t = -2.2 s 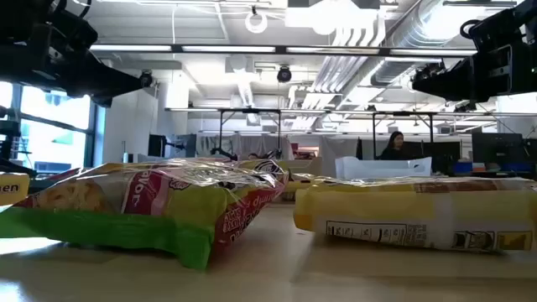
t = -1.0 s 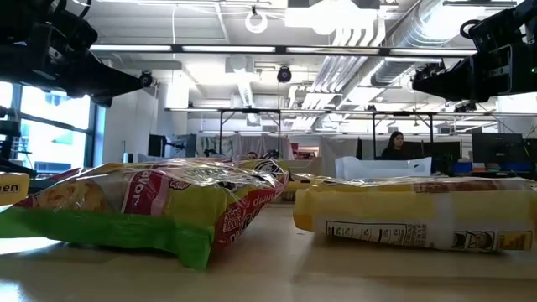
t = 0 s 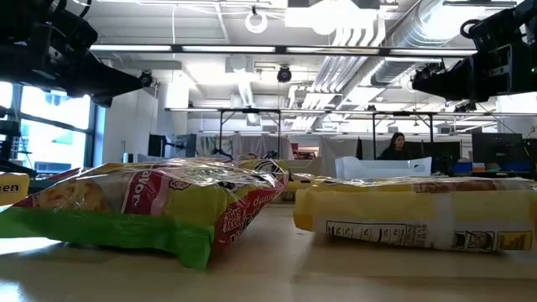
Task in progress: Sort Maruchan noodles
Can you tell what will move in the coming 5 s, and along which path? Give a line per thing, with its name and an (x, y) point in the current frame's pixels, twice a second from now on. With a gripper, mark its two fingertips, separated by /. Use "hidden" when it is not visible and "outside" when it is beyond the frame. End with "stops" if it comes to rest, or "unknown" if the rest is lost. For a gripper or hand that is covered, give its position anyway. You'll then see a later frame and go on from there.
robot's left gripper: (142, 85)/(141, 84) (144, 76)/(143, 75) (146, 66)/(145, 65) (148, 68)/(148, 67) stops
robot's right gripper: (413, 85)/(413, 85) (413, 51)/(413, 51) (410, 36)/(410, 36) (382, 79)/(383, 84) (333, 100)/(345, 122) (315, 170)/(339, 188) (304, 186)/(328, 201) (304, 185)/(312, 191) (319, 175)/(319, 175) (336, 130)/(336, 130) (322, 147)/(341, 158)

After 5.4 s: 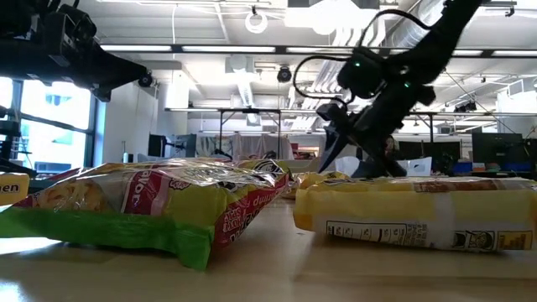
yellow noodle packet: (315, 186) (315, 186) (312, 186) (310, 186) (310, 186) (310, 186) (310, 186) (308, 183) (331, 157) (370, 116) (400, 130)
robot's right gripper: (318, 173)/(341, 192) (326, 181)/(336, 189) (316, 169)/(316, 169) (328, 141)/(329, 142) (316, 161)/(341, 181) (322, 174)/(351, 196) (313, 182)/(337, 202) (322, 183)/(324, 184) (307, 133)/(307, 133) (374, 82)/(374, 82) (409, 107)/(409, 107)

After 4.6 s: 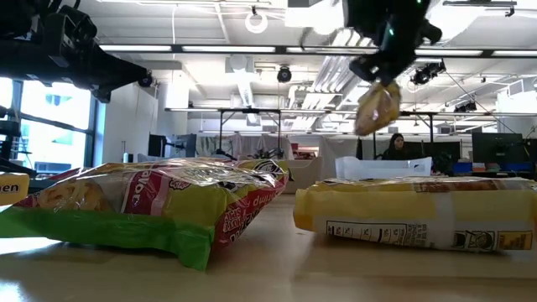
yellow noodle packet: (378, 108) (406, 136) (405, 152) (403, 163) (400, 166) (398, 168) (398, 168) (400, 166) (397, 164) (403, 160) (415, 155)
white plastic basket: (383, 176) (383, 176) (383, 176) (383, 176) (383, 176) (383, 176) (383, 176) (383, 176) (383, 176) (389, 176) (398, 175)
robot's right gripper: (386, 85)/(386, 85) (409, 114)/(409, 114) (409, 131)/(409, 131) (406, 142)/(406, 142) (402, 163)/(411, 158) (387, 147)/(402, 144) (385, 148)/(404, 149) (380, 165)/(399, 166) (386, 165)/(391, 165) (399, 147)/(399, 147) (408, 150)/(408, 150)

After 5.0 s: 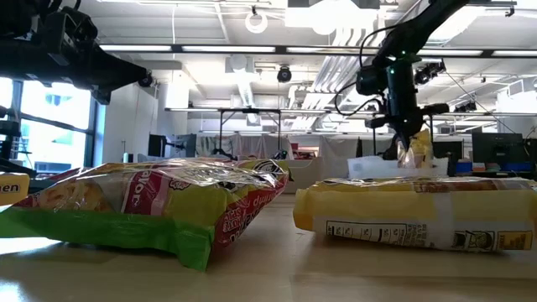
yellow noodle packet: (415, 155) (413, 155) (413, 157) (414, 162) (420, 163) (426, 164) (426, 164) (425, 164) (420, 164) (414, 164) (411, 164)
white plastic basket: (398, 175) (395, 174) (395, 171) (395, 174) (395, 174) (399, 176) (400, 176) (400, 176) (395, 176) (388, 176) (385, 176)
robot's right gripper: (408, 150)/(408, 150) (407, 149)/(407, 149) (405, 156)/(406, 156) (402, 164)/(406, 163) (406, 163)/(417, 159) (420, 159)/(430, 154) (398, 138)/(406, 136) (363, 159)/(364, 159) (347, 174)/(347, 174) (341, 167)/(341, 167) (364, 137)/(364, 137)

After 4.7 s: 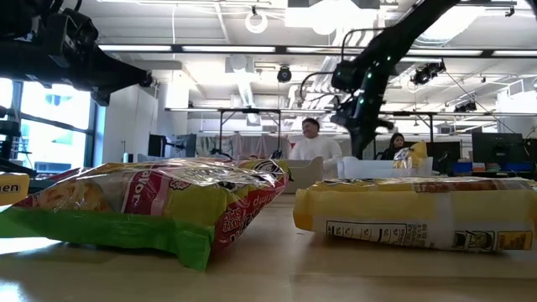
green and pink noodle packet: (113, 187) (113, 187) (113, 187) (113, 187) (113, 187) (113, 187) (122, 180) (149, 159) (176, 138) (200, 116) (199, 112)
robot's left gripper: (147, 77)/(147, 76) (147, 82)/(147, 81) (152, 113)/(152, 112) (154, 140)/(157, 137) (163, 169)/(167, 168) (167, 186)/(166, 185) (152, 184)/(152, 184) (158, 146)/(158, 146) (181, 116)/(181, 116) (198, 85)/(198, 85) (200, 78)/(200, 78)
robot's right gripper: (355, 155)/(355, 155) (344, 133)/(344, 133) (323, 107)/(323, 107) (320, 111)/(320, 111) (318, 109)/(318, 109) (318, 109)/(318, 109) (318, 109)/(318, 109) (315, 106)/(315, 106) (302, 82)/(304, 93) (251, 94)/(257, 111) (206, 86)/(212, 105)

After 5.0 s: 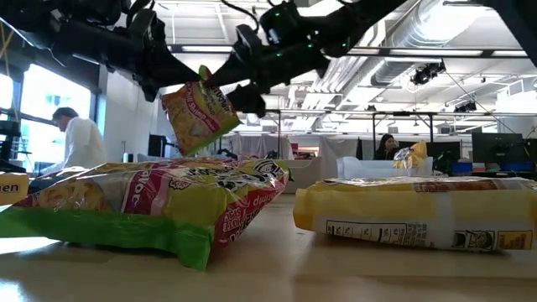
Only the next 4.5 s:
green and pink noodle packet: (199, 112) (197, 106) (203, 99) (256, 94) (295, 119) (306, 140) (309, 154) (308, 160) stops
robot's left gripper: (200, 78)/(200, 78) (202, 73)/(202, 73) (200, 63)/(201, 59) (181, 76)/(181, 71) (171, 64)/(171, 64) (160, 63)/(160, 63) stops
robot's right gripper: (206, 86)/(212, 105) (196, 86)/(199, 98) (203, 87)/(204, 93) (253, 78)/(256, 83) (294, 112)/(299, 115) (307, 135)/(312, 137) (304, 152)/(310, 154) (302, 155)/(312, 157) (298, 147)/(310, 151) (297, 118)/(303, 119)

